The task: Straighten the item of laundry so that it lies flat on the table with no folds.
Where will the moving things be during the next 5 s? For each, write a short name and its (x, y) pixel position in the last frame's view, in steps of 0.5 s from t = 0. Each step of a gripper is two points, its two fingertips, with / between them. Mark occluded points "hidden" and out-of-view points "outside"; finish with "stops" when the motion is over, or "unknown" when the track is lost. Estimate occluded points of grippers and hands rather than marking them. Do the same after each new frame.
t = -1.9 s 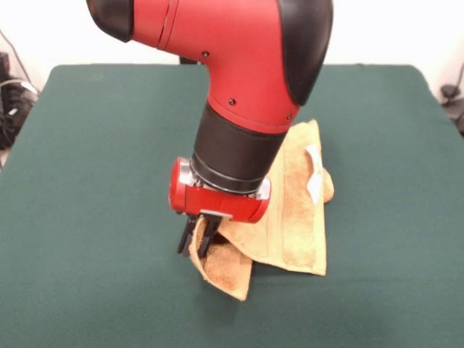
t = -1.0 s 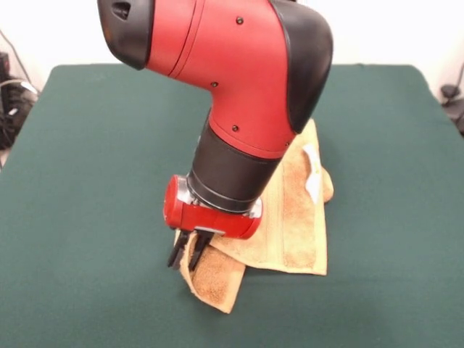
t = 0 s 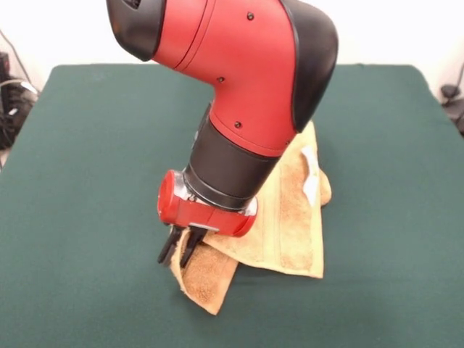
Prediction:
orange towel: (256, 215) (249, 221) (246, 224) (245, 232) stops
gripper: (172, 264)/(172, 264) (164, 265)/(164, 265) (163, 268)/(163, 268) (168, 277)/(148, 272) (178, 285)/(144, 277) (186, 296)/(151, 289) (185, 302)/(147, 293) (195, 303)/(154, 294) (206, 308)/(164, 299) (223, 311)/(181, 303) (251, 300)/(211, 293)

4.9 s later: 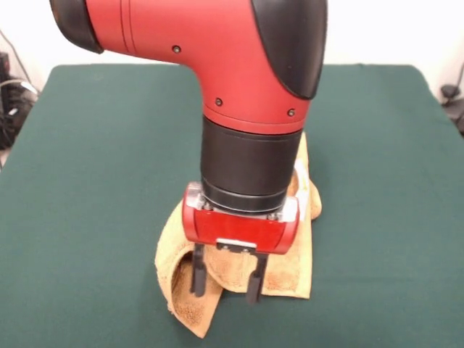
gripper: (245, 302)/(205, 295) (260, 286)/(221, 279) (268, 266)/(231, 260) (271, 262)/(233, 256) (273, 253)/(235, 247) (278, 249)/(241, 244) (281, 246)/(244, 241) (292, 230)/(256, 226) (309, 218)/(273, 214) (312, 218)/(276, 214) (312, 215)/(277, 211)

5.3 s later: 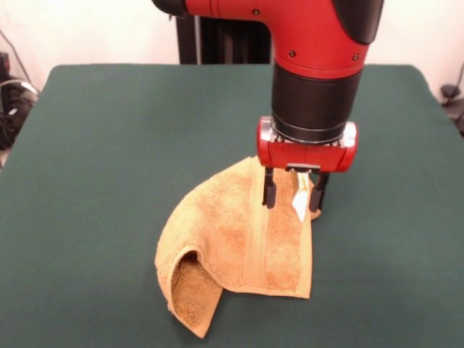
gripper: (311, 210)/(277, 206) (309, 201)/(277, 198) (309, 186)/(278, 183) (315, 171)/(284, 168) (323, 172)/(291, 169) (322, 180)/(291, 178) (320, 190)/(289, 188) (316, 197)/(288, 195) stops

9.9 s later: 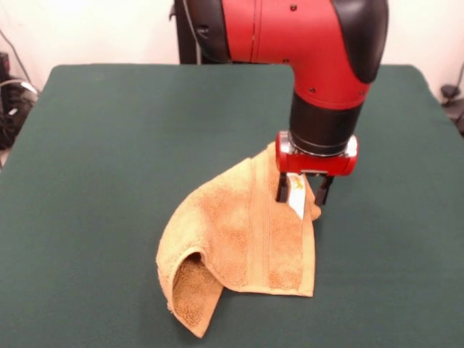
orange towel: (244, 233) (244, 233) (244, 234) (244, 234) (244, 234) (248, 233) (263, 230) (272, 229) (271, 230) stops
gripper: (317, 204)/(288, 202) (317, 203)/(289, 200) (311, 202)/(291, 200) (297, 201)/(296, 201) (297, 201)/(297, 201) (300, 200)/(299, 200) (317, 199)/(316, 199) (327, 199)/(327, 199) (329, 201)/(322, 200) (340, 202)/(312, 200) (340, 203)/(312, 200)

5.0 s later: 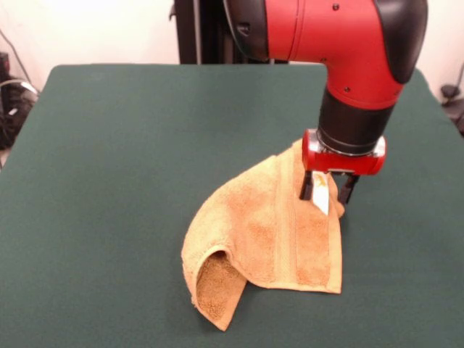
orange towel: (268, 230) (268, 230) (268, 230) (268, 230) (268, 230) (266, 230) (263, 231) (263, 231) (264, 231) (269, 230) (280, 227)
gripper: (340, 203)/(312, 200) (340, 203)/(312, 200) (340, 203)/(312, 200) (338, 200)/(310, 198) (334, 198)/(306, 195) (320, 195)/(320, 195) (321, 194)/(320, 194) (320, 194)/(320, 194) (320, 194)/(319, 194) (327, 193)/(327, 193) (343, 186)/(342, 186)

